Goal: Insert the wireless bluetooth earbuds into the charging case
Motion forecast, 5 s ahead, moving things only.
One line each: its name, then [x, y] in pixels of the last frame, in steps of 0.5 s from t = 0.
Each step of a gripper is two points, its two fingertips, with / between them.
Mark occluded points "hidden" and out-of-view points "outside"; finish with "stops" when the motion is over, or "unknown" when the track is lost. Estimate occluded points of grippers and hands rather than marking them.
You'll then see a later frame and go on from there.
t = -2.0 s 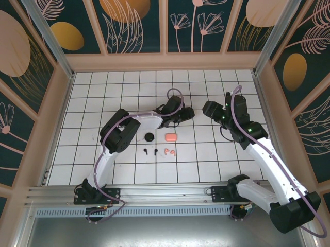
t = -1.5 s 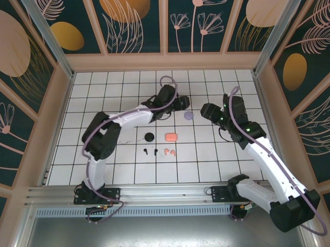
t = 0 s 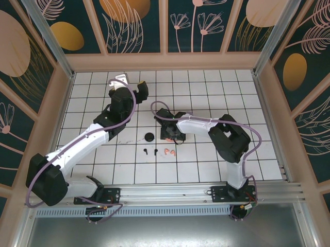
pink charging case: [171, 137] [171, 137] [173, 133] [179, 116] [180, 104] [176, 100] [171, 97] [168, 94] [167, 93] [167, 92] [169, 95]
robot's left gripper: [121, 87]/[141, 82] [119, 88]/[137, 80] [120, 90]/[136, 80] [130, 100]/[146, 97] [154, 104]/[162, 105] [165, 99]/[169, 100] [168, 100]/[172, 101] [168, 98]/[171, 99] [167, 96]/[169, 96] stops
robot's right gripper: [167, 136]/[180, 136] [167, 136]/[179, 136] [169, 135]/[178, 136] [172, 120]/[180, 123] [175, 95]/[182, 100] [170, 92]/[177, 98] [167, 91]/[174, 97] [166, 90]/[173, 96] [165, 88]/[172, 95] [164, 87]/[171, 95] [180, 86]/[188, 96]

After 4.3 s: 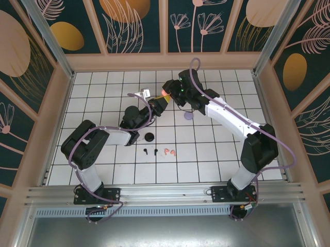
pink charging case: [167, 92] [167, 93] [171, 97] [174, 101] [175, 102] [175, 102] [175, 102] [175, 102] [175, 101] stops
robot's left gripper: [167, 96]/[168, 96] [167, 96]/[168, 96] [168, 101]/[169, 101] [173, 105]/[173, 106] [173, 106]/[174, 107] [173, 106]/[173, 106] [173, 106]/[173, 106] [173, 105]/[173, 106] [173, 104]/[173, 105] [173, 103]/[173, 104] [170, 99]/[173, 102]
robot's right gripper: [165, 88]/[171, 95] [171, 84]/[179, 94] [187, 96]/[197, 101] [179, 104]/[189, 103] [177, 106]/[186, 105] [185, 103]/[193, 103] [182, 105]/[186, 105] [180, 104]/[184, 104] [179, 103]/[182, 103] [181, 102]/[181, 102] [183, 102]/[183, 102]

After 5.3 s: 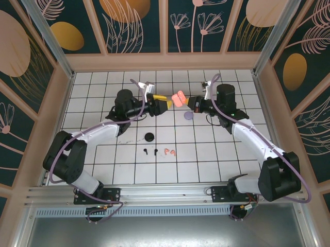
pink charging case: [179, 99] [181, 102] [176, 105] [173, 106] [173, 107] [157, 94] [136, 82] [130, 81] [129, 83] stops
robot's left gripper: [166, 98]/[171, 102] [168, 91]/[172, 100] [169, 105]/[171, 111] [170, 106]/[171, 111] [170, 107]/[171, 109] [156, 99]/[157, 100] [136, 83]/[139, 84] [130, 84]/[133, 85] stops
robot's right gripper: [186, 101]/[186, 101] [189, 102]/[189, 102] [185, 104]/[185, 104] [179, 105]/[179, 105] [178, 104]/[179, 104] [182, 107]/[191, 105] [170, 135]/[179, 136] [159, 145]/[169, 145] [160, 145]/[169, 146] [162, 147]/[170, 148] [164, 148]/[170, 149]

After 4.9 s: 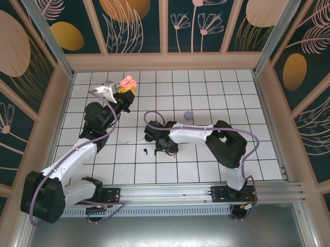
robot's right gripper: [163, 148]/[171, 149] [165, 148]/[169, 149] [160, 143]/[166, 142] [163, 147]/[171, 148] [163, 149]/[170, 150] [164, 150]/[170, 151] [165, 150]/[168, 149] [164, 145]/[171, 144] stops

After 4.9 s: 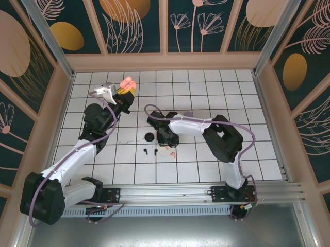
pink charging case: [128, 84] [128, 84] [131, 84] [136, 89] [146, 86] [155, 83] [158, 83] [158, 83] stops
pink earbud: [167, 147] [167, 147] [167, 126] hidden hidden hidden hidden hidden hidden hidden hidden
robot's left gripper: [129, 87]/[132, 88] [130, 88]/[132, 88] [132, 87]/[135, 88] [137, 92]/[140, 94] [152, 92]/[155, 95] [157, 84]/[159, 87] [158, 85]/[161, 88] stops
robot's right gripper: [165, 145]/[170, 145] [166, 144]/[169, 144] [168, 122]/[170, 122] [171, 88]/[174, 88] [170, 68]/[172, 68] [162, 80]/[164, 79] [157, 80]/[159, 79] [156, 81]/[158, 81] [157, 81]/[159, 81] [157, 84]/[159, 84] [156, 85]/[161, 83]

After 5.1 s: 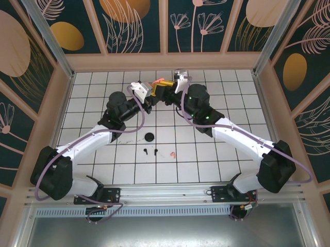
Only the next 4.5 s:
pink charging case: [159, 85] [159, 84] [154, 88] [148, 92] stops
robot's left gripper: [159, 88]/[161, 90] [159, 87]/[161, 89] [155, 89]/[157, 92] [149, 94]/[151, 97] stops
robot's right gripper: [156, 85]/[161, 83] [154, 82]/[164, 79] [170, 79]/[181, 80] [171, 132]/[181, 133] [168, 152]/[176, 149] [170, 154]/[177, 151] [170, 154]/[176, 151] stops

